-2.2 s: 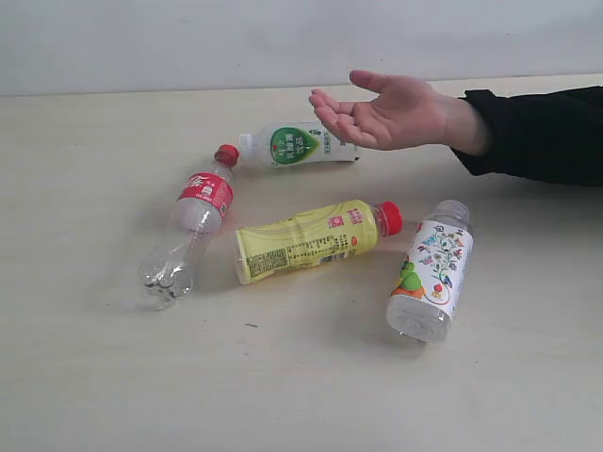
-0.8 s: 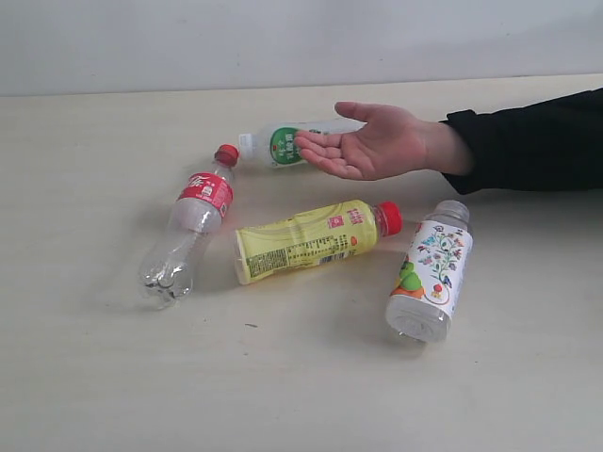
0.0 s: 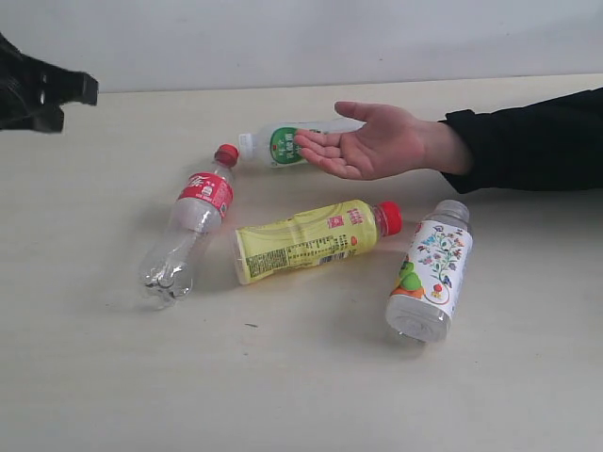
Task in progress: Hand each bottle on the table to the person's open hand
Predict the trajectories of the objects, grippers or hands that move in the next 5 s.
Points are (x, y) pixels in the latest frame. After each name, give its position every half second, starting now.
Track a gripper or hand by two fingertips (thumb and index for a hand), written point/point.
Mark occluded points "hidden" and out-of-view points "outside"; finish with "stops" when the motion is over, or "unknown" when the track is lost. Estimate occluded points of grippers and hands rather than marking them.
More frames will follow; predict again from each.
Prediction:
clear cola bottle with red label: (190, 229) (190, 229) (190, 229) (190, 229) (188, 222) (185, 208) (195, 173) (269, 109) (354, 95) (376, 121) (356, 133)
white bottle with green label: (301, 145) (301, 145) (301, 145) (301, 145) (333, 139) (395, 128) stops
person's hand: (336, 107)/(297, 132) (336, 107)/(297, 132) (336, 107)/(297, 132) (336, 107)/(297, 131) (336, 107)/(297, 131) (336, 107)/(297, 132) (336, 108)/(297, 132) (337, 109)/(297, 133) (339, 109)/(297, 133) (341, 109)/(299, 132) (352, 106)/(308, 130)
robot's left gripper: (72, 124)/(72, 124) (125, 187)/(198, 194) (168, 202)/(237, 225) (164, 223)/(231, 248) (175, 237)/(222, 255) (174, 224)/(206, 237) (175, 224)/(207, 235) (262, 131)/(300, 138) (373, 98)/(421, 86) (386, 155)/(425, 131) (366, 164)/(400, 140)

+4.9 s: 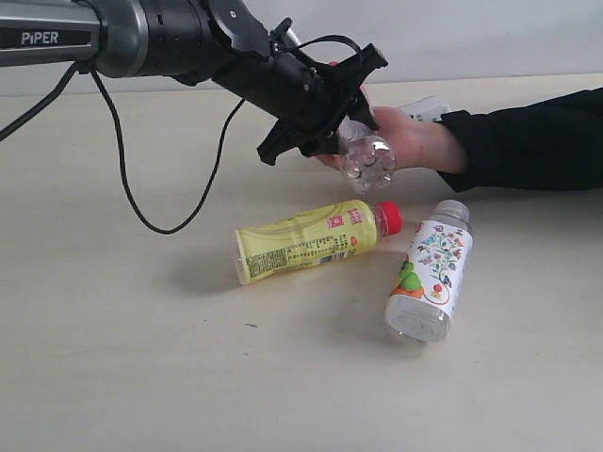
clear cola bottle with red label: (356, 133) (358, 132) (370, 124) hidden hidden hidden hidden hidden hidden hidden hidden
yellow bottle with red cap: (315, 240) (315, 240) (315, 240) (315, 240) (315, 240) (315, 240) (315, 240) (315, 240) (316, 245) (313, 236) (324, 172)
person's hand: (350, 107)/(307, 130) (359, 102)/(314, 122) (367, 94)/(331, 98) outside (483, 14)/(466, 38) (443, 35)/(422, 56) (392, 61)/(366, 80) (341, 88)/(310, 103) (334, 93)/(302, 107) (335, 94)/(301, 109) (336, 98)/(298, 115)
robot's left gripper: (366, 164)/(400, 139) (348, 166)/(422, 118) (302, 95)/(381, 63) (225, 132)/(275, 177) (284, 170)/(304, 247) (290, 199)/(305, 276) (300, 221)/(315, 295) (296, 233)/(308, 306) (297, 245)/(305, 291) (291, 240)/(298, 287) (295, 180)/(310, 229)

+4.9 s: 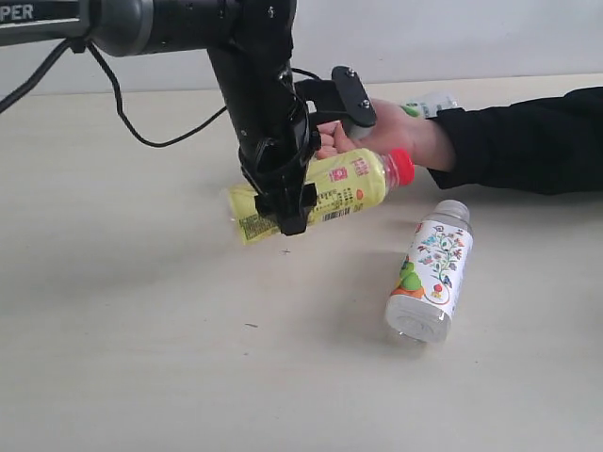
yellow bottle with red cap: (318, 194) (344, 82) (346, 92) (349, 102) (351, 102) (346, 108) hidden hidden hidden hidden hidden
clear bottle with floral label: (432, 273) (432, 273) (432, 273) (432, 273) (432, 273) (432, 273) (432, 273) (432, 273) (429, 267) (424, 257) (425, 261)
person's hand: (335, 97)/(299, 114) (336, 101)/(294, 117) (340, 100)/(296, 120) (344, 99)/(298, 123) (346, 98)/(299, 123) (349, 98)/(302, 114) outside outside outside (339, 117)/(297, 135) (339, 121)/(297, 138)
robot's left gripper: (295, 194)/(303, 243) (328, 115)/(386, 124) (339, 84)/(401, 74) (349, 132)/(402, 113) (350, 132)/(402, 113) (333, 129)/(404, 102) (301, 115)/(375, 108) (357, 165)/(435, 201) (400, 232)/(489, 284) (395, 269)/(474, 322) (403, 287)/(460, 327)

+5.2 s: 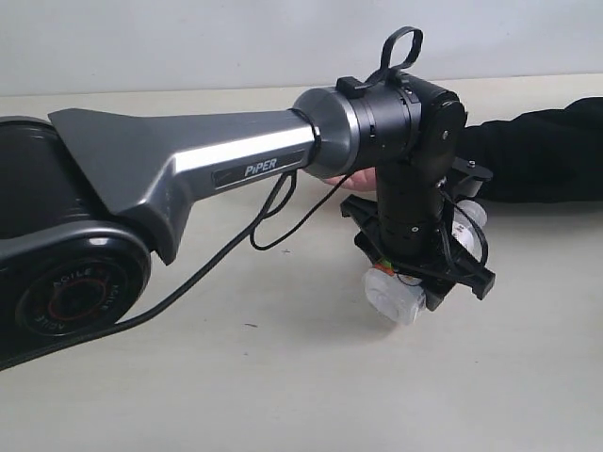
clear bottle with floral label: (425, 263) (437, 212) (427, 145) (402, 80) (383, 97) (364, 113) (358, 113) (360, 123) (416, 137) (482, 148) hidden
person's hand: (339, 123)/(297, 139) (337, 125)/(296, 140) (337, 126)/(296, 140) (338, 126)/(297, 140) (340, 125)/(298, 139) (342, 124)/(299, 139) (347, 122)/(303, 136) (356, 119)/(307, 134) (401, 114)/(364, 138) (453, 110)/(432, 144) outside
robot's left gripper: (403, 290)/(454, 327) (410, 245)/(467, 283) (427, 166)/(493, 197) (395, 111)/(462, 101) (376, 159)/(430, 137) (366, 156)/(419, 136) (362, 151)/(415, 133) (348, 148)/(420, 124) (341, 135)/(413, 114) (350, 111)/(368, 111) (328, 99)/(328, 100)

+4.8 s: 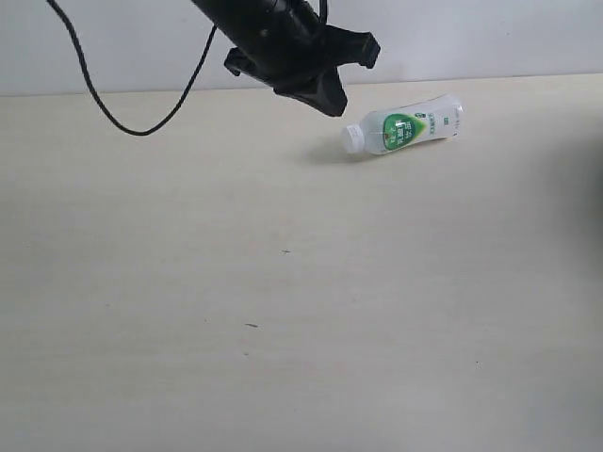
person's hand: outside (357, 155)/(317, 167) (345, 151)/(306, 153) (343, 150)/(305, 151) (342, 150)/(304, 151) (343, 151)/(304, 153) (341, 153)/(298, 160) (339, 153)/(287, 167) stops
robot's left gripper: (356, 120)/(357, 120) outside (36, 102)/(36, 102) outside outside outside outside outside outside outside outside
robot's right gripper: outside outside outside outside outside outside (492, 25)/(499, 4) (438, 114)/(429, 57) (423, 137)/(413, 84) (415, 152)/(406, 101) (410, 152)/(404, 114)

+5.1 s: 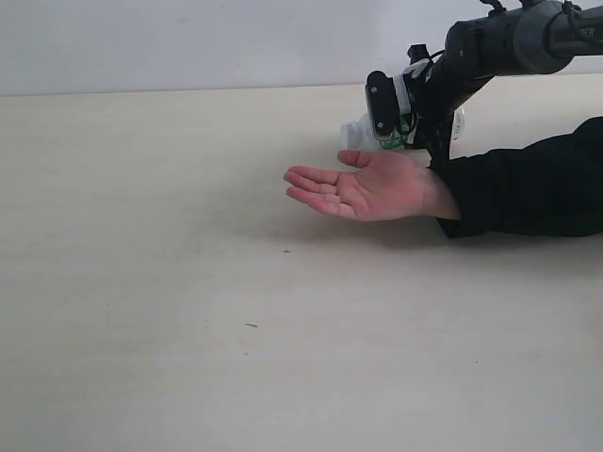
white bottle with green label: (404, 129) (404, 110) (427, 31) (414, 74) (380, 108) (351, 145) (353, 165) (353, 161) stops
person's hand: (338, 155)/(289, 169) (338, 156)/(289, 170) (338, 157)/(289, 171) (338, 158)/(289, 172) (339, 158)/(291, 171) (340, 157)/(291, 169) (342, 155)/(292, 168) (344, 153)/(293, 166) (346, 151)/(295, 163) stops
robot's right gripper: (410, 152)/(404, 113) (408, 132)/(403, 92) (413, 50)/(438, 9) (386, 84)/(430, 74) (360, 114)/(409, 110) (319, 142)/(372, 135) (317, 168)/(366, 161) (321, 159)/(370, 151) (320, 163)/(367, 154) (313, 159)/(368, 149) (310, 116)/(373, 105)

